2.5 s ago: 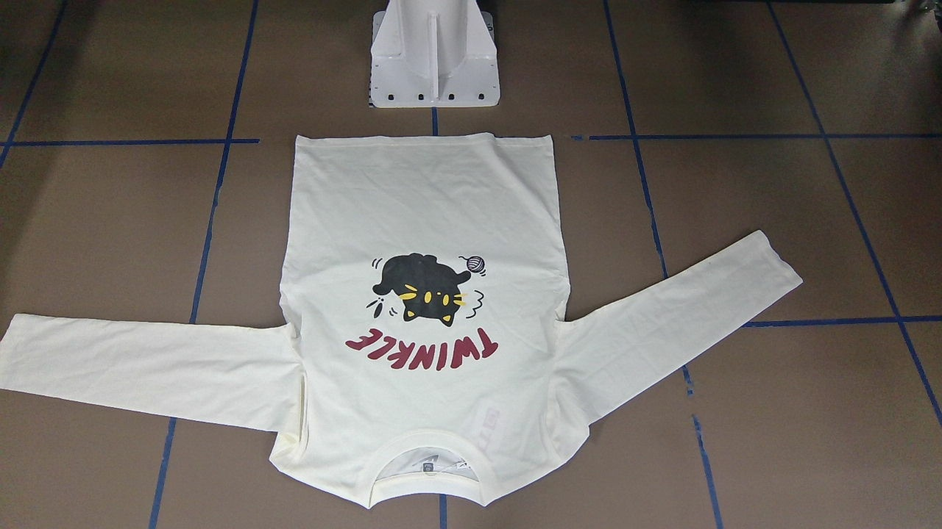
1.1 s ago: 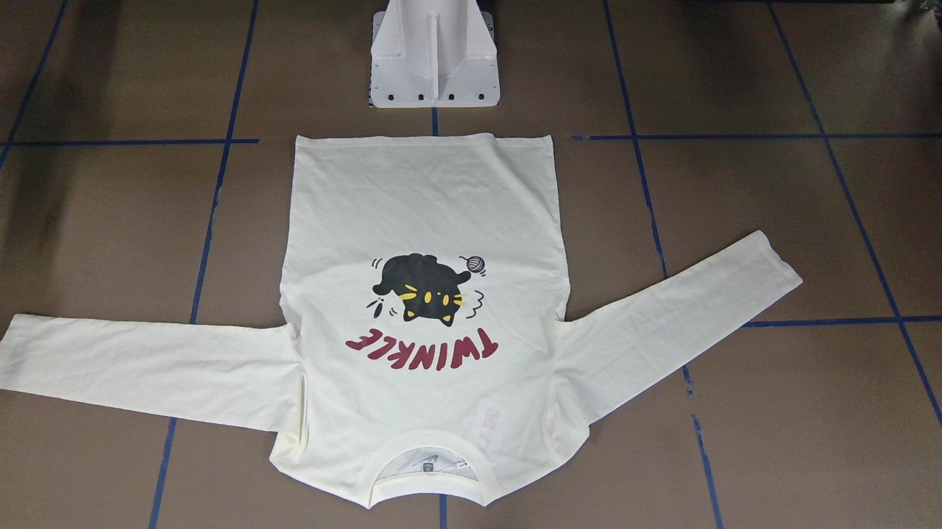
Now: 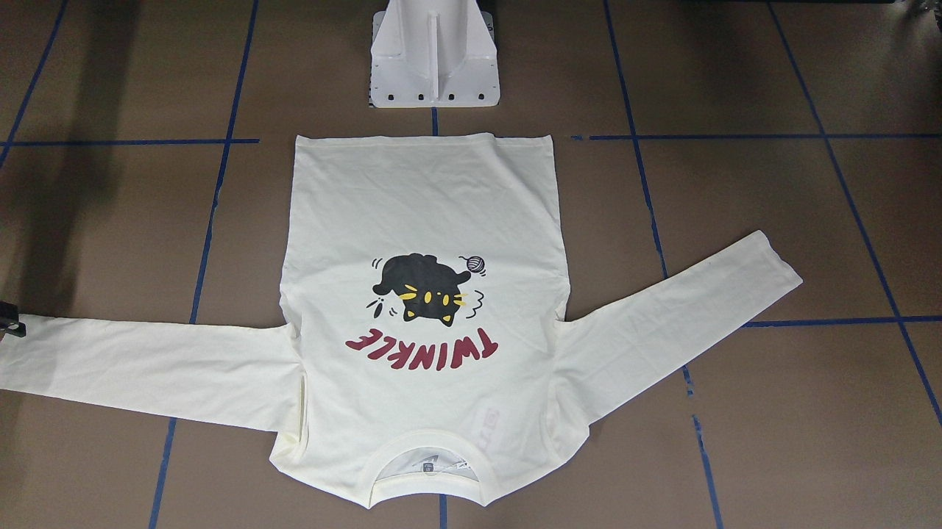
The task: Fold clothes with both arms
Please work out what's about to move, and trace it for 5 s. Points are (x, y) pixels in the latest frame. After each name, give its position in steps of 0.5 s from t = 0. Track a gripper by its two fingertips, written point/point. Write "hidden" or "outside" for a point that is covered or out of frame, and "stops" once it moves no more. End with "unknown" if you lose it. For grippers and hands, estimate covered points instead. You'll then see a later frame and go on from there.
white long-sleeved shirt: (414, 326) (414, 326) (414, 326) (415, 326) (417, 326) (421, 326) (444, 323) (453, 322) (461, 321) stops
robot's right gripper: (24, 332)/outside (27, 336)/outside (33, 335)/outside (26, 343)/(4, 351) (20, 353)/(18, 354) (67, 354)/(65, 354) (203, 344)/(202, 345) (385, 291)/(384, 292) (484, 251)/(482, 252) (533, 238)/(531, 239) (581, 222)/(556, 238)

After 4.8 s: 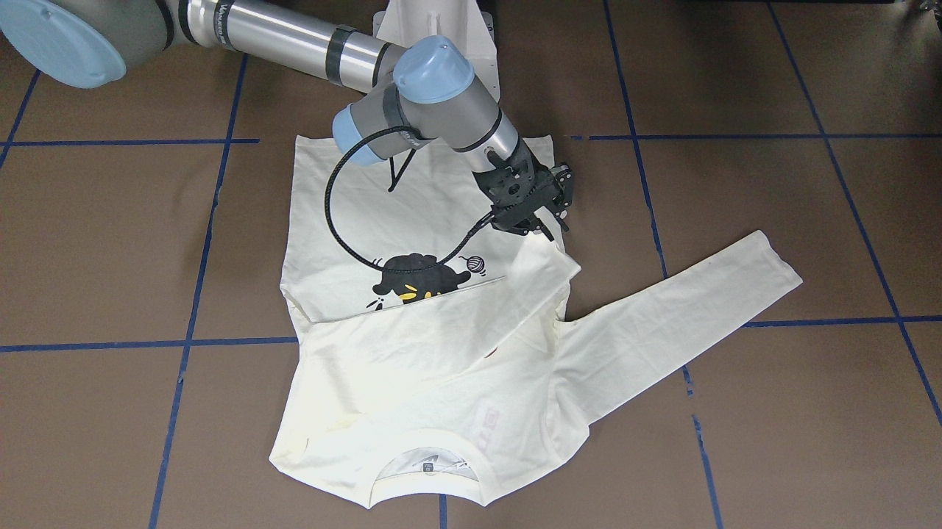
robot's left gripper: outside outside (933, 249)/(881, 246) (822, 246)/(784, 255) (792, 253)/(755, 264) (789, 259)/(754, 269) (783, 259)/(754, 264) (784, 258)/(754, 263) (782, 259)/(756, 264) (774, 262)/(762, 264) (765, 264)/(764, 264)
robot's right gripper: (567, 229)/(556, 236) (585, 221)/(538, 246) (485, 286)/(428, 298) (322, 318)/(256, 331) (235, 329)/(166, 344) stops

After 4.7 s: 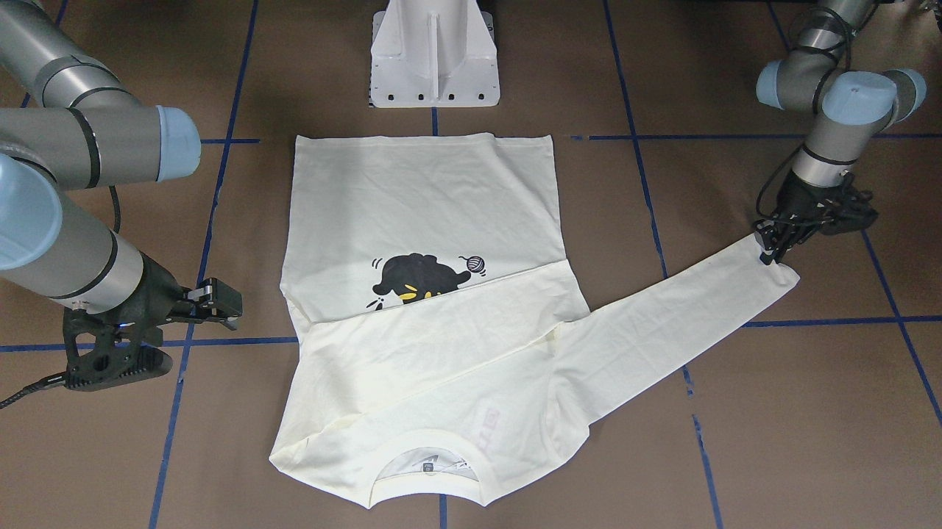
white long-sleeved shirt: (465, 320) (462, 321) (458, 322) (445, 321) (432, 321) stops
robot's left gripper: (772, 263)/(763, 264) (761, 262)/(760, 262) (720, 270)/(719, 270) (612, 275)/(611, 275) (429, 234)/(428, 234) (337, 267)/(336, 267) (310, 277)/(300, 278) (351, 261)/(296, 262) (496, 233)/(441, 228) (591, 170)/(533, 162) (600, 160)/(542, 151)
robot's right gripper: (235, 324)/(166, 339) (234, 323)/(165, 338) (167, 303)/(99, 315) (67, 281)/outside (45, 275)/outside (44, 275)/outside (45, 275)/outside (75, 268)/(10, 275) (217, 235)/(162, 239) (292, 186)/(246, 188) (322, 154)/(279, 155)

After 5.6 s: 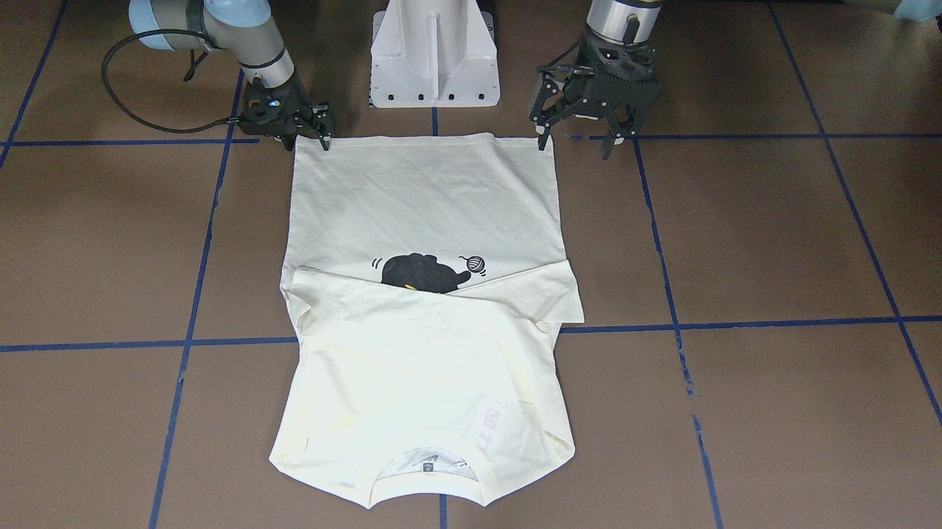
robot's left gripper: (599, 159)/(541, 150) (599, 159)/(541, 150) (599, 160)/(542, 152) (590, 141)/(546, 143) (568, 114)/(534, 122) (564, 130)/(534, 139) (565, 139)/(538, 147) (562, 143)/(538, 150) (560, 143)/(538, 149) (559, 145)/(540, 150) (550, 147)/(548, 147)
robot's right gripper: (327, 148)/(293, 148) (314, 145)/(311, 145) (313, 144)/(312, 144) (314, 143)/(312, 143) (318, 137)/(317, 137) stops

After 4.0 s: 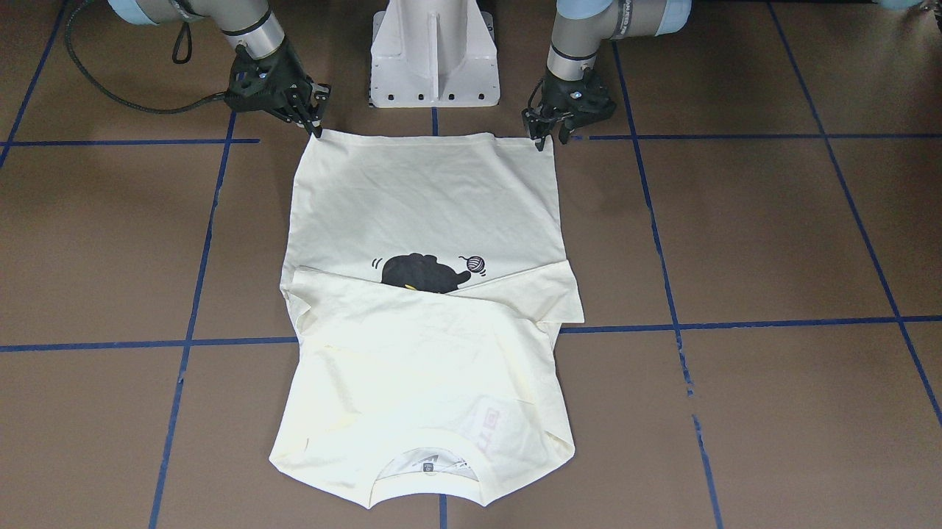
white long-sleeved shirt: (425, 319) (425, 319) (426, 316) (430, 282) (434, 247) (437, 214) (439, 210) (442, 254) (446, 280) (447, 290) (447, 293)
robot's left gripper: (560, 143)/(538, 150) (559, 145)/(540, 150) (550, 147)/(547, 148) (548, 137)/(547, 137) (564, 112)/(564, 112) (556, 37)/(556, 37) (558, 36)/(558, 36) (579, 108)/(579, 108) (608, 201)/(607, 201) (613, 270)/(612, 270) (627, 307)/(626, 307)
robot's right gripper: (320, 136)/(319, 136) (320, 136)/(319, 136) (320, 136)/(319, 136) (317, 135)/(316, 135) (296, 114)/(294, 114) (292, 58)/(291, 59) (297, 81)/(295, 81) (280, 164)/(279, 164) (294, 258)/(293, 257) (291, 314)/(290, 314) (297, 342)/(295, 342)

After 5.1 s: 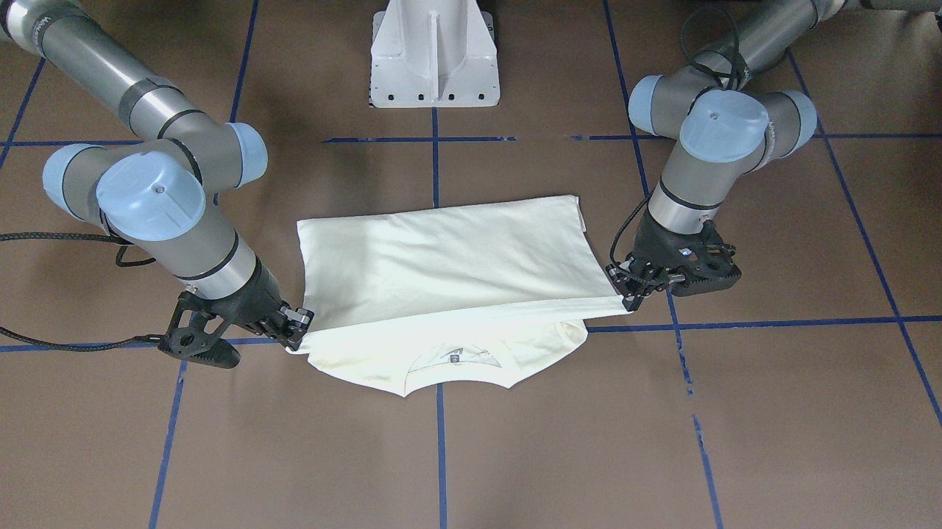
white long-sleeved shirt: (447, 294) (447, 295) (446, 295) (446, 295) (446, 295) (446, 295) (446, 295) (446, 295) (434, 283) (415, 263) (395, 242)
robot's left gripper: (627, 309)/(627, 309) (617, 321)/(616, 322) (614, 328)/(614, 328) (611, 328)/(611, 328) (623, 323)/(596, 328) (629, 302)/(579, 311) (620, 290)/(569, 299) (616, 288)/(565, 296) (611, 284)/(561, 292) (611, 284)/(560, 292) (602, 280)/(551, 288)
robot's right gripper: (298, 345)/(296, 345) (302, 352)/(300, 352) (296, 362)/(294, 362) (306, 359)/(304, 358) (319, 355)/(292, 352) (337, 289)/(288, 288) (341, 225)/(293, 224) (338, 224)/(290, 223) (329, 235)/(287, 233) (316, 231)/(313, 231) (306, 172)/(304, 172)

